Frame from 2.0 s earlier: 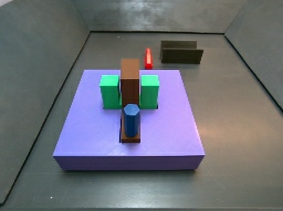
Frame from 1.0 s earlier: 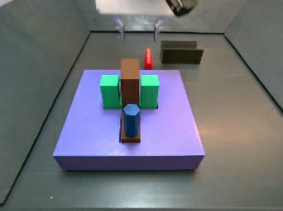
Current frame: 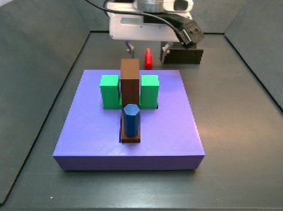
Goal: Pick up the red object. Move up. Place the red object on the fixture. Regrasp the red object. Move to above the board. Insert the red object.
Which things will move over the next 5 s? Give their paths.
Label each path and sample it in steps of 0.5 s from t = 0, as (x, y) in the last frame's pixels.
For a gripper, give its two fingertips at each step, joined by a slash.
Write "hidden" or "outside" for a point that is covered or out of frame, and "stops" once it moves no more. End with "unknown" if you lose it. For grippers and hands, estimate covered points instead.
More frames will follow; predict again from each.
red peg: (149, 59) (149, 59) (149, 59) (146, 59) (142, 59) (140, 57) (141, 56) (141, 39) (152, 33) (167, 29) (177, 32)
gripper: (161, 61)/(133, 60) (161, 64)/(134, 63) (159, 66)/(132, 65) (152, 66)/(140, 65) (148, 66)/(136, 65) (146, 65)/(134, 64) (148, 63)/(135, 62) (148, 45)/(135, 45) (159, 36)/(146, 36) (174, 30)/(160, 30) (185, 30)/(171, 31)

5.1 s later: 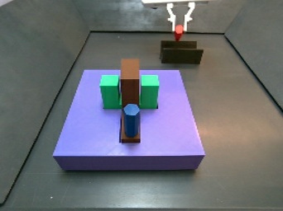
red peg: (179, 33) (181, 36) (182, 39) (184, 41) (183, 44) stops
gripper: (186, 31)/(172, 32) (194, 36)/(180, 37) (196, 38)/(183, 39) (194, 39)/(181, 40) (192, 43)/(179, 44) (191, 43)/(178, 44) (199, 36)/(170, 36) (203, 42)/(174, 40) (209, 43)/(181, 43) (202, 31)/(173, 28) (205, 31)/(176, 27)

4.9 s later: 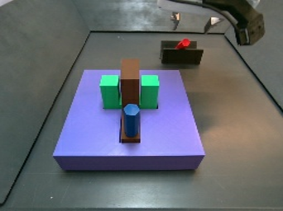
gripper: (204, 31)/(175, 28) (208, 26)/(177, 25) (209, 29)/(180, 33) (202, 36)/(174, 40) (198, 43)/(171, 45) (196, 46)/(169, 46) (188, 46)/(176, 46) (188, 44)/(176, 44) (185, 43)/(173, 43) (188, 25)/(175, 25) outside

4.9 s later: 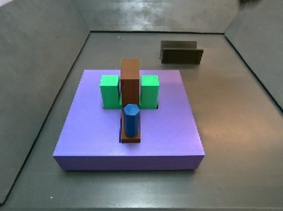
red peg: hidden hidden hidden hidden (139, 0) (138, 8) (137, 22) (136, 36) (133, 44) (130, 48) (129, 49)
gripper: outside outside outside outside outside outside (152, 21)/(131, 21) (146, 39)/(127, 37) (141, 48)/(123, 45) (138, 51)/(120, 47) (138, 51)/(120, 47)

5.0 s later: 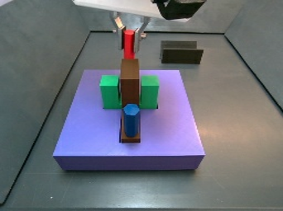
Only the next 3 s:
red peg: (129, 49) (131, 49) (134, 52) (132, 55) (133, 60) (133, 64) (134, 68)
gripper: (138, 51)/(120, 47) (140, 50)/(123, 47) (142, 53)/(125, 50) (141, 57)/(123, 54) (141, 64)/(124, 62) (143, 64)/(126, 62) (142, 70)/(125, 68)

